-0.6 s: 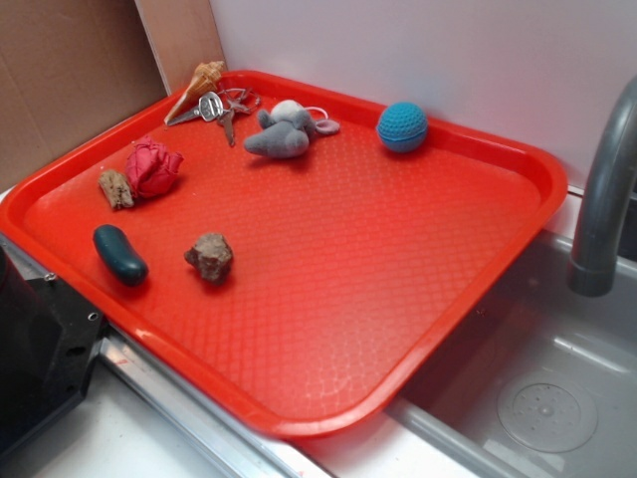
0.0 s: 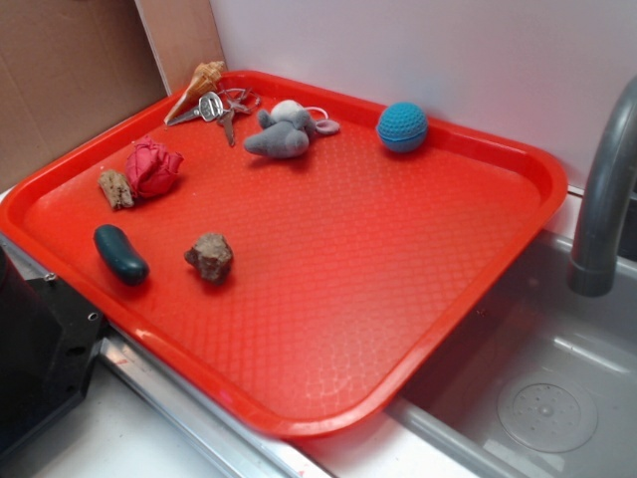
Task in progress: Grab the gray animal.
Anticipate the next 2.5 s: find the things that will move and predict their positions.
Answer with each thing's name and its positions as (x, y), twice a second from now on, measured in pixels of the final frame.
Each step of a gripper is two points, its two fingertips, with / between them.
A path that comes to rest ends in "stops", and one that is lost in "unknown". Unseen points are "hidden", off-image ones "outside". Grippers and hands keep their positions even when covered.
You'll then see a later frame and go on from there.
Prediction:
gray plush mouse: (286, 131) (286, 131) (286, 131) (281, 132) (245, 133) (133, 56)
robot's right gripper: outside/(91, 1) (201, 44)/(268, 40) (244, 91)/(309, 90) (276, 120)/(337, 126) (248, 129)/(294, 133) (134, 44)/(171, 44)

